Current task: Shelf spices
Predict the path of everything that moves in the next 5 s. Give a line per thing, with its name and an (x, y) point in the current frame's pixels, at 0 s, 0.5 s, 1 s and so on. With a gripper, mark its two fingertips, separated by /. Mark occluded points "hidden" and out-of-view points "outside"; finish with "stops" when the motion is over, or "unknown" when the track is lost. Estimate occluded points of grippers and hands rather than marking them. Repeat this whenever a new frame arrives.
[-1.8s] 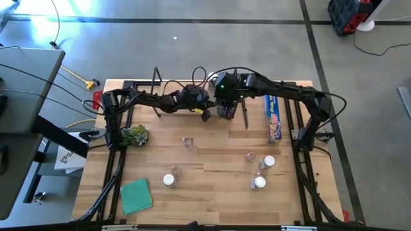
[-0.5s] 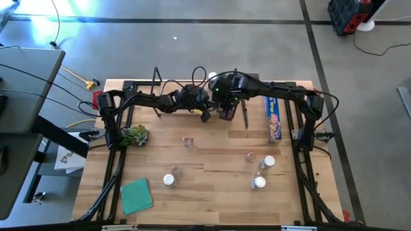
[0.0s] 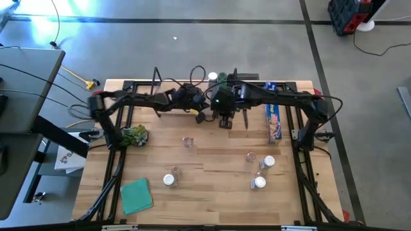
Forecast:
robot's left gripper: (210, 106)/(210, 106) (179, 117)/(179, 117) (166, 128)/(166, 128) (170, 141)/(170, 141) (174, 144)/(174, 144) (174, 145)/(174, 145) (174, 147)/(174, 147) (174, 148)/(174, 148) (173, 149)/(173, 149) (173, 154)/(173, 154) (173, 154)/(173, 154)
robot's right gripper: (220, 112)/(220, 112) (194, 145)/(194, 145) (187, 172)/(186, 165) (231, 201)/(237, 192) (256, 197)/(271, 192) (255, 180)/(271, 177) (253, 184)/(268, 182) (244, 190)/(251, 187) (220, 173)/(224, 166) (200, 154)/(202, 146) (201, 145)/(203, 136)

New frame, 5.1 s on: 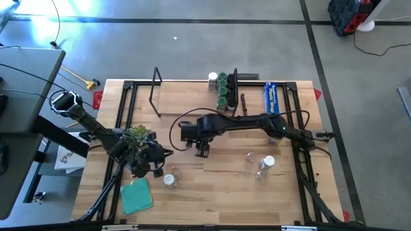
white-capped spice jar: hidden (200, 141) (200, 141) (200, 141) (200, 141) (200, 141) (200, 141) (202, 132) (205, 115) (207, 103) (208, 98)
robot's left gripper: (173, 152)/(174, 153) (174, 146)/(176, 152) (191, 136)/(192, 146) (202, 136)/(202, 149) (203, 134)/(204, 146) (202, 133)/(203, 145) (202, 136)/(203, 146) (202, 133)/(203, 141) (203, 98)/(206, 106) (207, 92)/(210, 100) (209, 87)/(212, 97)
robot's right gripper: (202, 144)/(203, 134) (210, 147)/(212, 136) (229, 181)/(233, 172) (230, 195)/(238, 187) (228, 193)/(236, 185) (228, 193)/(235, 185) stops

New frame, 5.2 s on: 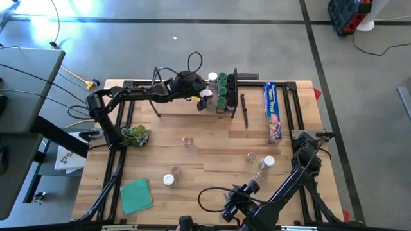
white-capped spice jar: (207, 98) (207, 98) (207, 98) (208, 95) (209, 94) (209, 93) (211, 91) stops
robot's left gripper: (209, 85)/(213, 95) (199, 101)/(201, 112) (200, 109)/(201, 111) (207, 100)/(207, 101) (204, 106)/(205, 107) (206, 98)/(206, 98) (211, 95)/(211, 95) (204, 97)/(204, 97) (203, 97)/(203, 97) (206, 96)/(206, 96) (208, 91)/(208, 91)
robot's right gripper: (225, 193)/(233, 185) (223, 192)/(231, 184) (221, 189)/(229, 180) (221, 188)/(229, 180) (221, 189)/(228, 180) (221, 189)/(228, 181) (221, 189)/(228, 181) (221, 188)/(228, 180) (221, 184)/(228, 176) (231, 165)/(236, 156) (247, 140)/(255, 133)

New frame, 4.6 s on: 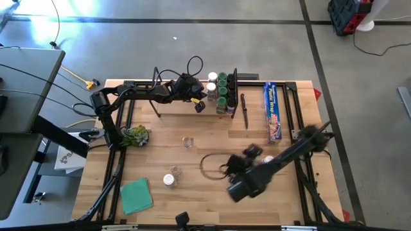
robot's left gripper: (207, 95)/(207, 95) (208, 90)/(208, 90) (203, 89)/(203, 89) (207, 85)/(207, 85) (206, 84)/(206, 84) (204, 78)/(204, 78) (207, 80)/(207, 80) (206, 79)/(206, 79) (208, 81)/(208, 81) (195, 76)/(195, 76) (181, 97)/(181, 97)
robot's right gripper: (236, 161)/(242, 152) (248, 138)/(256, 131) (249, 140)/(257, 135) (249, 135)/(258, 129) (248, 137)/(257, 131) (248, 137)/(257, 131) (247, 139)/(255, 133) (247, 139)/(255, 133) (246, 139)/(255, 133) (240, 146)/(247, 138) (223, 150)/(229, 143)

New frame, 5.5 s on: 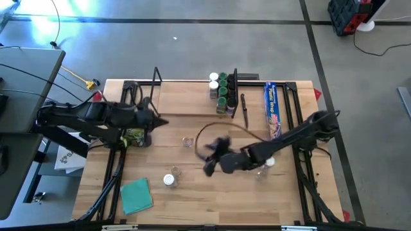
white-capped spice jar: (267, 163) hidden hidden hidden hidden hidden hidden hidden (204, 138) stops
robot's left gripper: (169, 121)/(169, 121) (165, 142)/(165, 142) (173, 143)/(173, 143) (173, 141)/(173, 141) (173, 139)/(173, 139) (174, 142)/(174, 142) (174, 141)/(174, 141) (173, 139)/(173, 139) (170, 141)/(170, 141) (170, 138)/(170, 138) (170, 135)/(170, 135)
robot's right gripper: (199, 153)/(205, 145) (222, 181)/(224, 170) (256, 179)/(256, 169) (277, 169)/(276, 160) (276, 166)/(274, 151) (268, 169)/(267, 155) (270, 164)/(270, 156) (229, 146)/(229, 138) (209, 143)/(209, 135) (205, 143)/(205, 131) (208, 131)/(210, 118)

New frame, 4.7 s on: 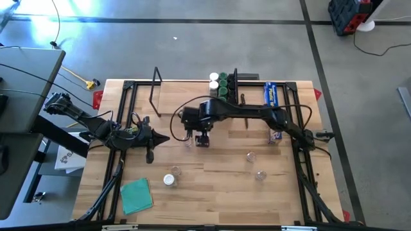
white-capped spice jar: (204, 138) (204, 138) (204, 138) (204, 138) (205, 135) (205, 132) (206, 124) (209, 101) stops
robot's left gripper: (170, 138)/(170, 138) (173, 135)/(174, 136) (196, 132)/(197, 142) (206, 130)/(207, 142) (207, 132)/(208, 144) (207, 133)/(208, 142) (208, 115)/(210, 123) (210, 93)/(213, 100) (212, 92)/(215, 99) (211, 89)/(216, 98) (207, 90)/(211, 100)
robot's right gripper: (199, 140)/(200, 128) (222, 138)/(225, 123) (246, 165)/(254, 150) (246, 156)/(257, 144) (246, 154)/(256, 142) (246, 154)/(256, 142) (245, 154)/(256, 142) (245, 153)/(256, 141) (245, 153)/(256, 141) (245, 153)/(256, 142) (243, 148)/(254, 137)

